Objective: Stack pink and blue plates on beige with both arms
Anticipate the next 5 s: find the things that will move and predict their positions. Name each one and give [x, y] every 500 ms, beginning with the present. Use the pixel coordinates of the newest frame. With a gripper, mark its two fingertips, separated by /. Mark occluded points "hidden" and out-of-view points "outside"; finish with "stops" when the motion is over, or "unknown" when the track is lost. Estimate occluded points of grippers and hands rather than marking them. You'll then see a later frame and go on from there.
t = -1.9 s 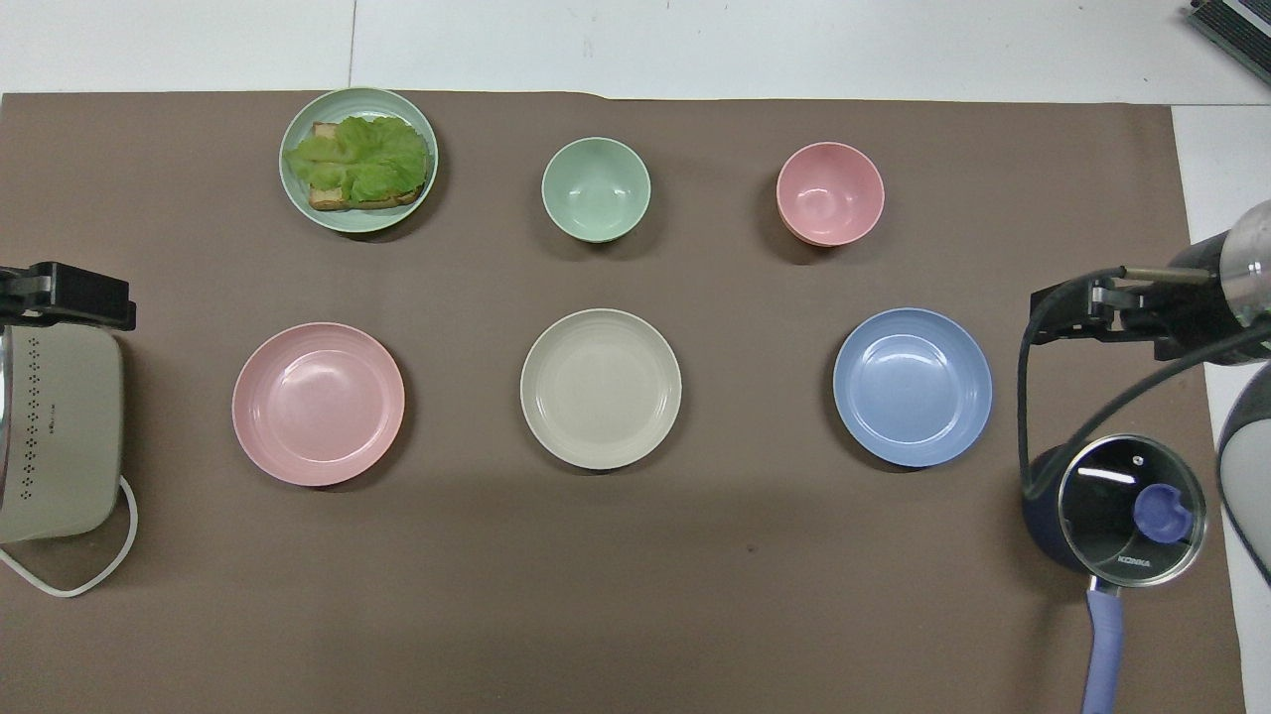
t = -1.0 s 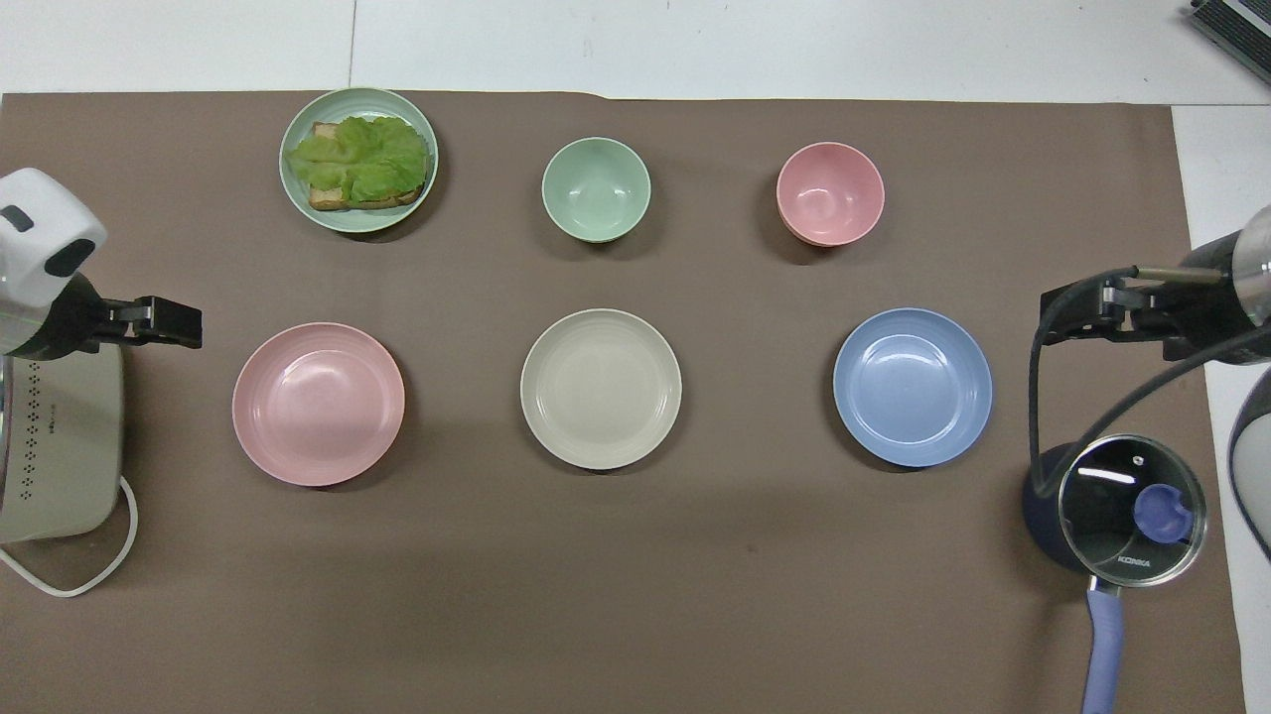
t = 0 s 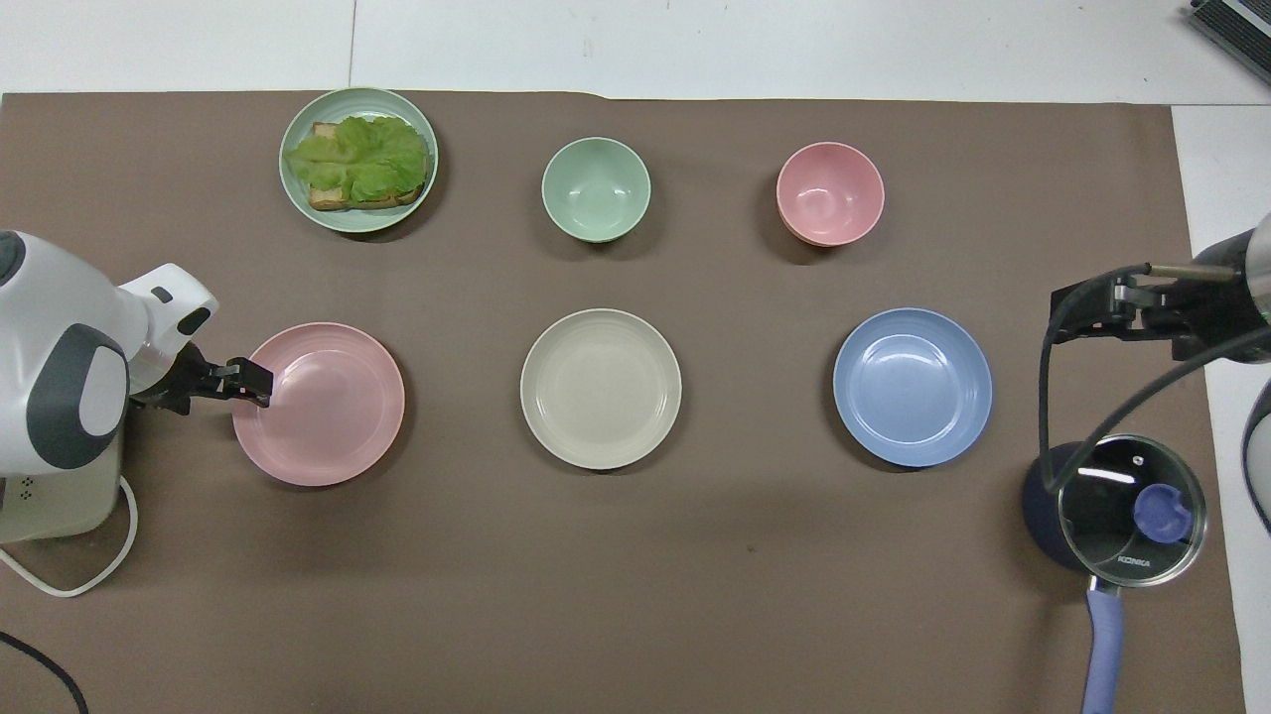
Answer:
pink plate: [318, 405] [318, 405] [321, 403] [325, 409] [328, 417] [421, 400] [567, 394] [607, 392] stops
robot's left gripper: [263, 395]/[189, 403] [256, 413]/[219, 417] [252, 417]/[223, 421] [250, 429]/[244, 429] [242, 436]/[238, 436] [297, 412]/[294, 413] [525, 410]/[521, 410] [531, 403]/[518, 406] [454, 351]/[380, 368] [238, 308]/[141, 319] [171, 314]/[62, 323]
robot's right gripper: [1184, 345]/[1063, 329] [1180, 346]/[1060, 330] [1181, 346]/[1061, 330] [1181, 347]/[1062, 330] [1182, 341]/[1063, 325] [1187, 328]/[1068, 312] [1206, 306]/[1089, 293] [1141, 296]/[1047, 289] [1072, 319]/[995, 314] [1034, 370]/[971, 365] [1010, 389]/[960, 383]

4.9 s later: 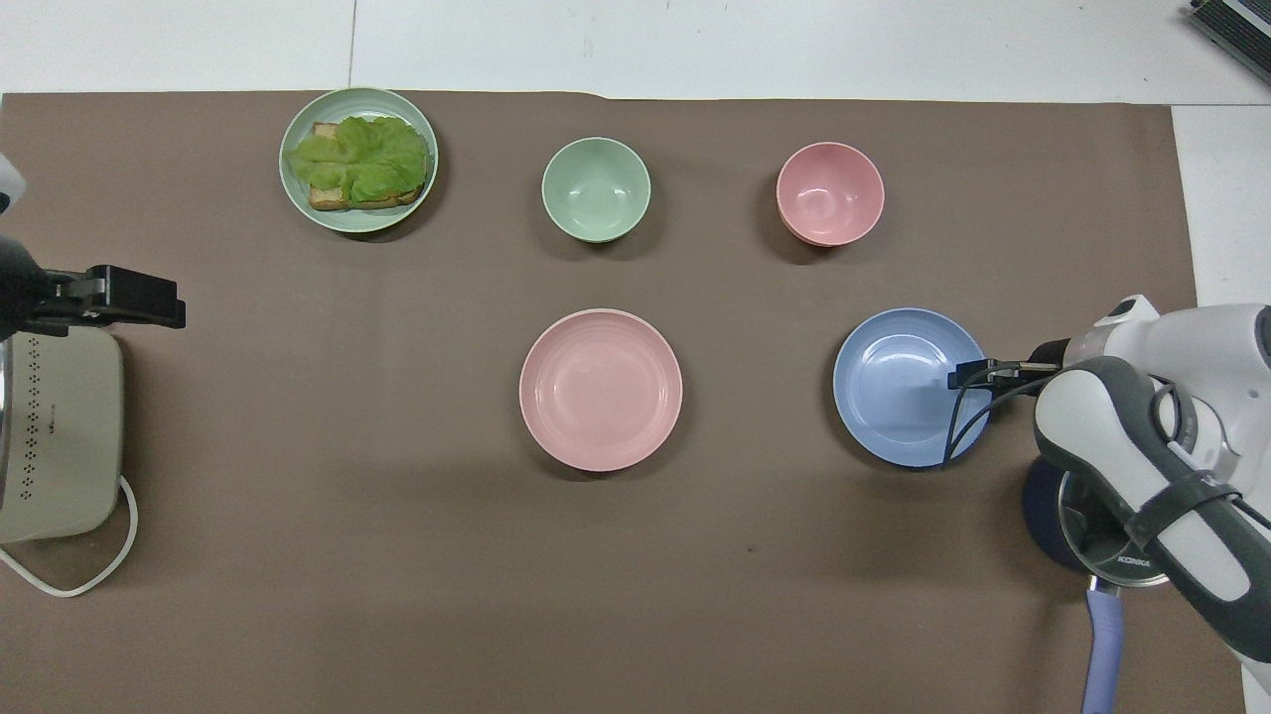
blue plate: [912, 387] [912, 387] [912, 387] [910, 386] [875, 382] [661, 367] [614, 369] [599, 373] [600, 383] stops
robot's right gripper: [1012, 387]/[961, 382] [1006, 391]/[963, 388] [1010, 394]/[989, 393] [1001, 389]/[999, 389] [896, 375]/[893, 375] [737, 388]/[734, 387] [696, 392]/[693, 391] [683, 395]/[680, 394] [689, 405]/[682, 403] [744, 392]/[687, 375] [960, 349]/[874, 332]

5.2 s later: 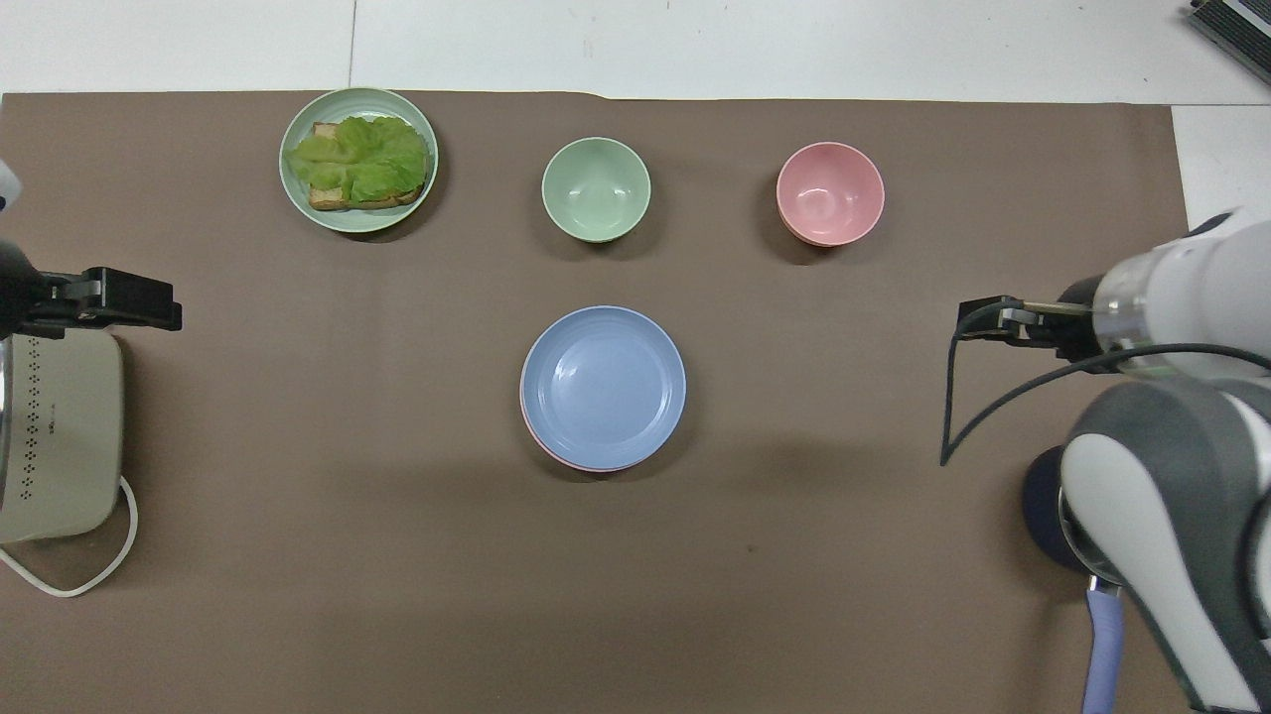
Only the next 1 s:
robot's right gripper: [1062, 345]/[969, 329] [1176, 337]/[1061, 323] [1183, 329]/[1065, 316]

